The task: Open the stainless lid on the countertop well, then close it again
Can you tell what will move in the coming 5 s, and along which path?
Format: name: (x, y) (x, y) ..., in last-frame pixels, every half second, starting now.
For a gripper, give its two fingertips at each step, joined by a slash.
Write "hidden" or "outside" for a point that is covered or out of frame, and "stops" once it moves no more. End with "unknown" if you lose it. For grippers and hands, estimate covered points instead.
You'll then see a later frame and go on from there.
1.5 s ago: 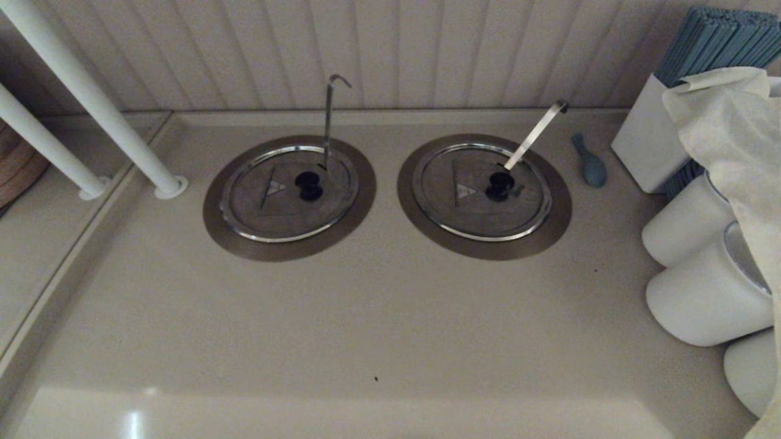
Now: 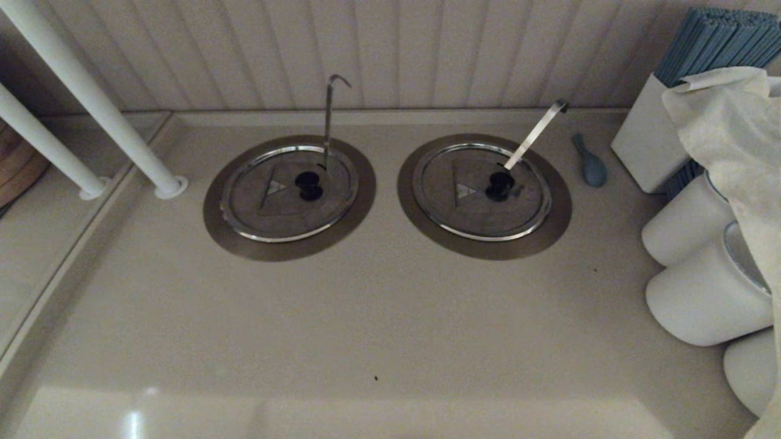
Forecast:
robot's left gripper: outside (115, 67)/(154, 67) (242, 142)/(288, 137) (271, 166)/(319, 161) (285, 182)/(336, 178) (284, 189)/(335, 187) (280, 190)/(331, 189) (271, 189)/(324, 189) (278, 190)/(329, 191) (277, 188)/(329, 190) (269, 174)/(324, 176)

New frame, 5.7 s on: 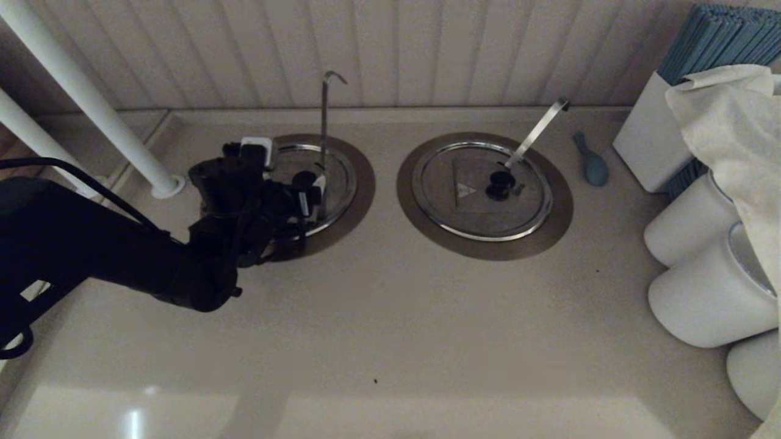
hinged stainless lid with black knob: (294, 187) (292, 184) (289, 182) (288, 181) (297, 187) (297, 187) (296, 187) (292, 185) (287, 181) (278, 177) (265, 173)
robot's left gripper: (269, 177)/(324, 180) (274, 183)/(328, 186) (263, 172)/(318, 174) (248, 155)/(306, 156) (241, 152)/(300, 152) (267, 169)/(322, 169) (274, 181)/(327, 183) (263, 178)/(317, 180) (253, 164)/(309, 164) (228, 155)/(287, 154) (206, 149)/(266, 147)

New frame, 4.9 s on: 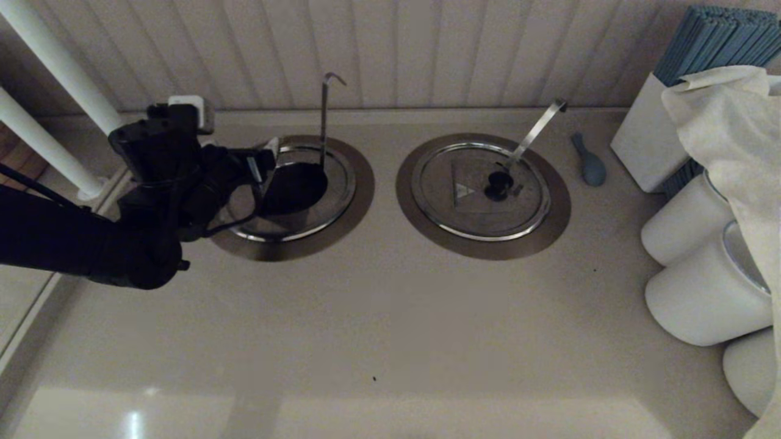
hinged stainless lid with black knob: (266, 173) (255, 169) (245, 173) (236, 179) stops
robot's left gripper: (209, 150)/(269, 148) (182, 144)/(244, 142) (149, 130)/(215, 126) (115, 105)/(187, 98) (201, 110)/(264, 100) (274, 123)/(320, 123) (320, 138)/(322, 138) (309, 140)/(319, 140) (300, 141)/(337, 142) (315, 141)/(358, 142) (338, 148)/(341, 148)

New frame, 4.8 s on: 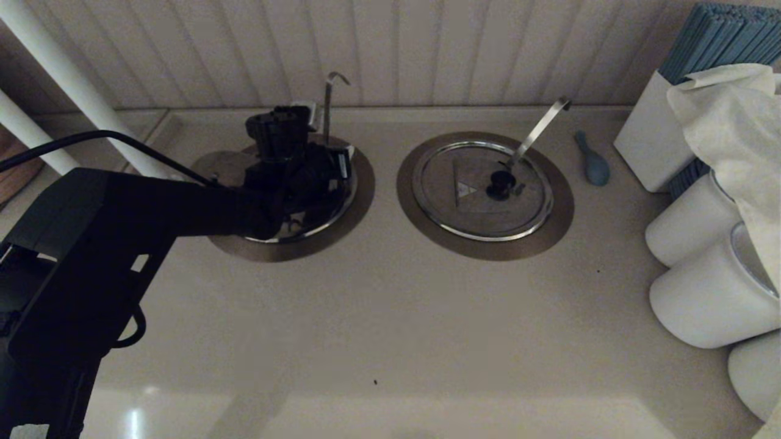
steel ladle with hooked handle: (326, 149) (320, 142) (309, 139) (271, 129) (247, 125) (260, 130) (277, 127) (255, 117) (248, 116) (262, 119) (281, 118)
robot's left gripper: (328, 148)/(353, 149) (338, 145)/(340, 145) (329, 143)/(332, 143) (294, 134)/(297, 134) (264, 128)/(268, 128) (280, 149)/(284, 149) (293, 128)/(297, 127) (279, 128)/(282, 128) (260, 121)/(264, 120) (287, 133)/(290, 133) (301, 127)/(304, 127)

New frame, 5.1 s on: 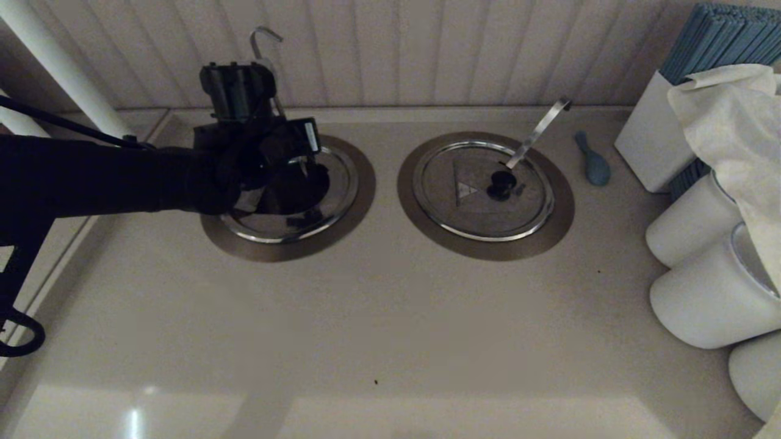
steel ladle with hooked handle: (283, 118) (257, 116) (293, 119) (273, 124) (267, 125) (292, 128) (296, 131) (300, 130) (309, 140) (319, 149) (326, 156)
robot's left gripper: (298, 128)/(302, 127) (270, 125)/(274, 125) (311, 135)/(315, 135) (292, 135)/(295, 135) (279, 140)/(282, 140) (312, 144)/(316, 144) (311, 146)/(315, 146) (307, 138)/(317, 138) (288, 131)/(327, 130) (206, 80)/(263, 67) (148, 77)/(207, 53)

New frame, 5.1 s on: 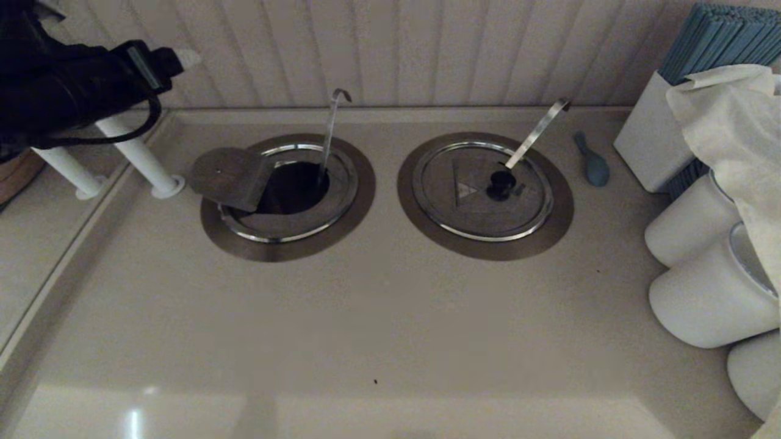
hinged stainless lid with black knob: (232, 179) (232, 179) (232, 179) (232, 179) (233, 179) (240, 175) (260, 171) (293, 185) stops
robot's left gripper: (145, 84)/(203, 59) (159, 165)/(209, 136) (175, 178)/(220, 152) (188, 189)/(231, 164) (196, 179)/(236, 152) (212, 166)/(252, 137) (244, 144)/(284, 112) (273, 149)/(315, 119) (247, 149)/(296, 136) (210, 140)/(213, 140) outside

